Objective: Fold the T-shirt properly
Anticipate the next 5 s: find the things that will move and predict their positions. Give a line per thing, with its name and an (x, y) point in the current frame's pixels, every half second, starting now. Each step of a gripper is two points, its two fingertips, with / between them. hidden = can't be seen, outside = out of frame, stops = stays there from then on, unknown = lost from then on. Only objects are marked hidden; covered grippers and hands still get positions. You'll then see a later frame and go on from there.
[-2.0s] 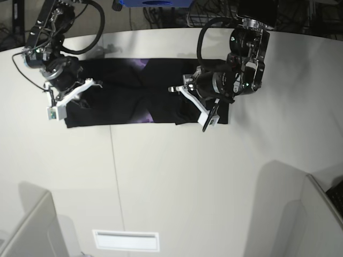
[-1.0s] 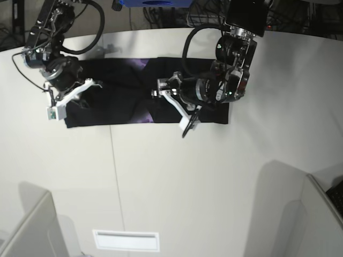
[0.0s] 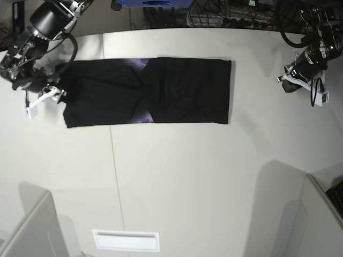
black T-shirt with sun print: (147, 92) (147, 92) (148, 92) (140, 92) (129, 92) (129, 93) (146, 93) (153, 94) (152, 94) stops
robot's left gripper: (285, 91)/(285, 91) (276, 84)/(276, 84) (283, 79)/(281, 78) (249, 92)/(249, 92) (205, 93)/(204, 93) (185, 92)/(185, 92) (185, 92)/(185, 92) (185, 91)/(185, 91) (192, 90)/(192, 90) (237, 69)/(236, 69) (274, 67)/(274, 67)
robot's right gripper: (69, 103)/(55, 96) (72, 107)/(60, 100) (87, 102)/(74, 96) (84, 95)/(82, 94) (73, 106)/(71, 106) (84, 110)/(81, 110) (125, 105)/(123, 105) (144, 110)/(142, 109) (138, 109)/(136, 108) (135, 112)/(132, 112) (135, 111)/(133, 111)

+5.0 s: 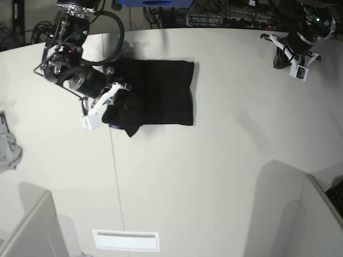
black T-shirt with sun print: (151, 94) (152, 94) (154, 94) (157, 94) (160, 95) stops
robot's left gripper: (274, 67)/(274, 67) (274, 68)/(274, 68) (274, 68)/(274, 67) (288, 67)/(288, 67) (289, 67)/(289, 67) (289, 67)/(289, 67) (289, 67)/(289, 67) (288, 68)/(288, 68) (263, 98)/(249, 92) (212, 109)/(191, 105) (186, 98)/(169, 95)
robot's right gripper: (135, 111)/(133, 111) (141, 107)/(139, 106) (155, 110)/(153, 109) (174, 111)/(161, 108) (147, 119)/(143, 119) (175, 117)/(175, 117) (173, 109)/(173, 109) (194, 73)/(194, 73) (162, 87)/(162, 87) (131, 93)/(131, 93) (99, 107)/(99, 107)

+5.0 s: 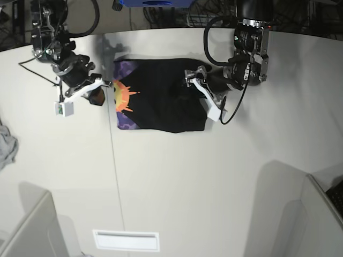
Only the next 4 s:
black T-shirt with sun print: (161, 95) (171, 86) (193, 93) (177, 96) (173, 98) (169, 100) stops
robot's left gripper: (186, 98)/(169, 95) (192, 95)/(188, 93) (200, 116)/(199, 111) (174, 116)/(175, 111) (174, 119)/(174, 114) (173, 120)/(173, 115) (171, 153)/(171, 129) (235, 111)/(235, 110) outside
robot's right gripper: (99, 107)/(99, 107) (98, 106)/(98, 106) (98, 100)/(97, 100) (74, 96)/(74, 96) (75, 99)/(75, 99) (75, 98)/(75, 98) (75, 97)/(75, 97) (53, 65)/(53, 65) (82, 3)/(82, 3)

